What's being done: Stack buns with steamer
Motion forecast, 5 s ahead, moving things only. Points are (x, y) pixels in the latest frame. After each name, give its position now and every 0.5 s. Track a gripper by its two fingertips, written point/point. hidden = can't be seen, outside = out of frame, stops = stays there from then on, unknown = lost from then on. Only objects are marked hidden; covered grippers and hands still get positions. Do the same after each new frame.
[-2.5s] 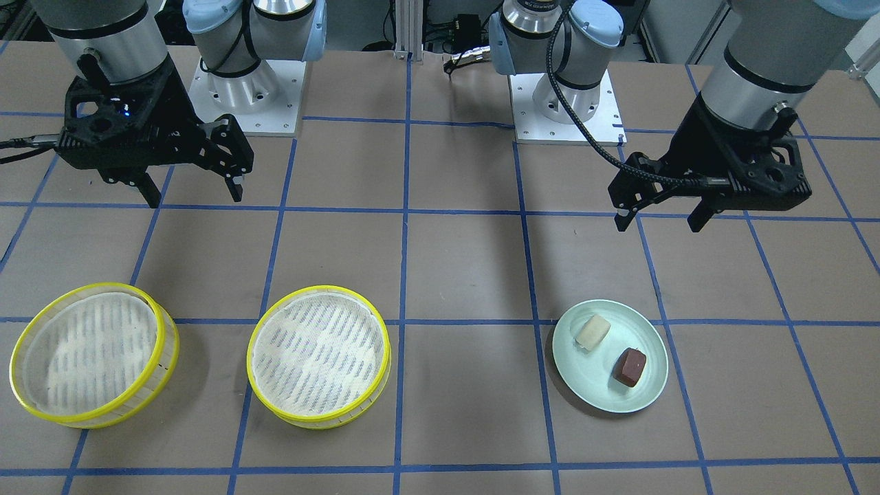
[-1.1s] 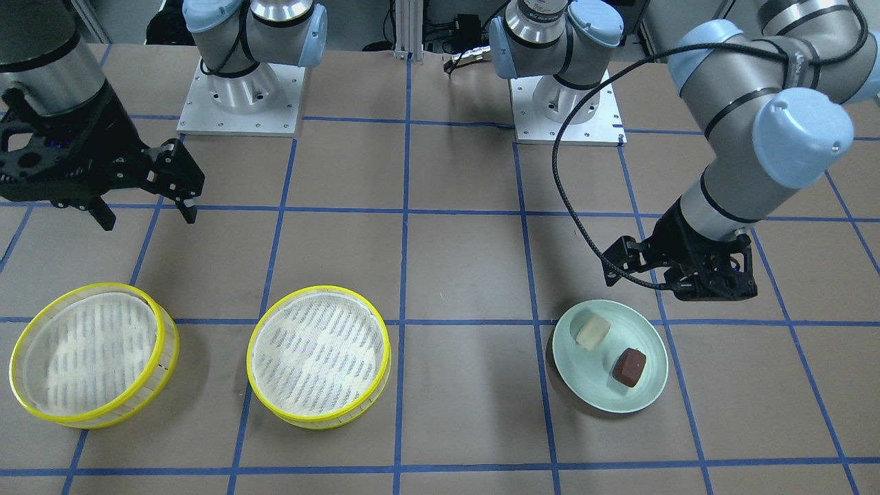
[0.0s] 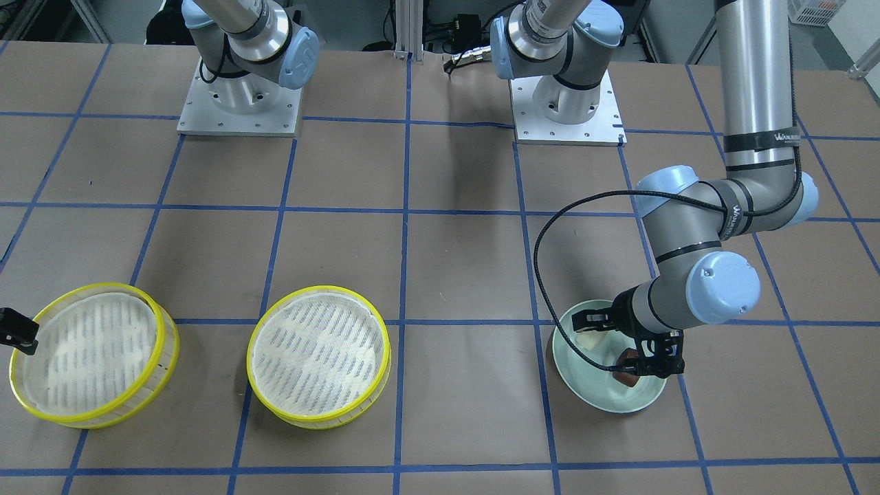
white bun: (593, 331) (605, 348) (584, 360) (487, 364) (392, 368) (360, 365) (348, 355) (337, 345) hidden hidden hidden
yellow-rimmed steamer tray: (93, 353) (93, 353) (92, 353) (87, 353) (82, 352) (76, 347) (117, 348) (164, 349) (224, 354) (293, 361) (302, 356)
robot's left gripper: (615, 325)/(576, 327) (600, 332)/(592, 332) (602, 353)/(595, 354) (504, 370)/(499, 371) (390, 355)/(385, 357) (358, 344)/(346, 347) (375, 336)/(328, 348) (463, 351)/(410, 358) (593, 356)/(537, 360) (652, 362)/(595, 360) (674, 365)/(621, 349)
robot's right gripper: (34, 348)/outside (44, 355)/outside (46, 356)/(4, 358) (36, 356)/(29, 356) (12, 353)/(6, 353) outside outside (65, 334)/(59, 334) (166, 339)/(160, 338) (224, 341)/(219, 340) (239, 330)/(234, 329)

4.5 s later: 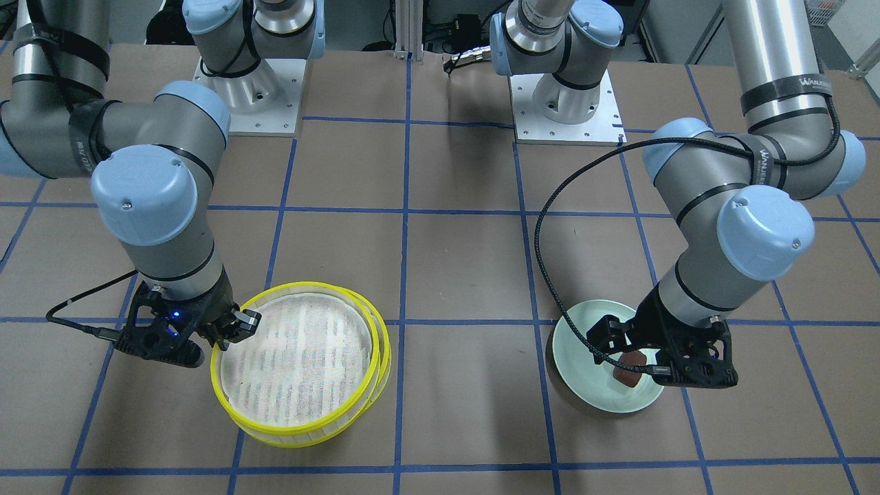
brown bun: (630, 366) (630, 366) (630, 366) (631, 368) (633, 373) (628, 377) (616, 381) (604, 385) (568, 382) (487, 365) (407, 349)
yellow-rimmed steamer tray: (297, 362) (302, 355) (307, 349) (313, 345) (321, 344) stops
robot's left gripper: (654, 362)/(597, 359) (675, 365)/(622, 348) (662, 369)/(613, 352) (655, 373)/(609, 357) (641, 372)/(617, 363) (639, 373)/(630, 371) (629, 376)/(623, 375) (604, 383)/(598, 382) (591, 385)/(585, 385) (528, 393)/(523, 395) (405, 366)/(400, 368)
robot's right gripper: (225, 340)/(220, 339) (239, 330)/(234, 329) (243, 330)/(238, 329) (245, 329)/(240, 328) (252, 327)/(247, 325) (265, 324)/(254, 321) (268, 321)/(250, 317) (279, 318)/(235, 306) (282, 255)/(219, 248) (270, 189)/(195, 195) (254, 166)/(175, 175)

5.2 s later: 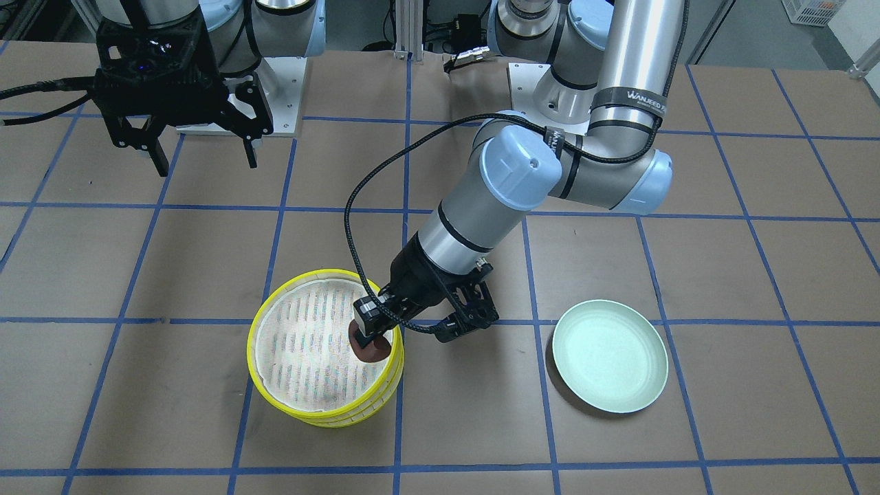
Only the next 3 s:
brown bun: (369, 341) (361, 341) (351, 344) (336, 352) (320, 361) (312, 366) (312, 366)
robot's left gripper: (367, 343)/(362, 345) (375, 318)/(336, 332) (375, 311)/(329, 327) (411, 313)/(357, 324) (557, 310)/(494, 313) (632, 269)/(565, 272) (645, 234)/(577, 238)

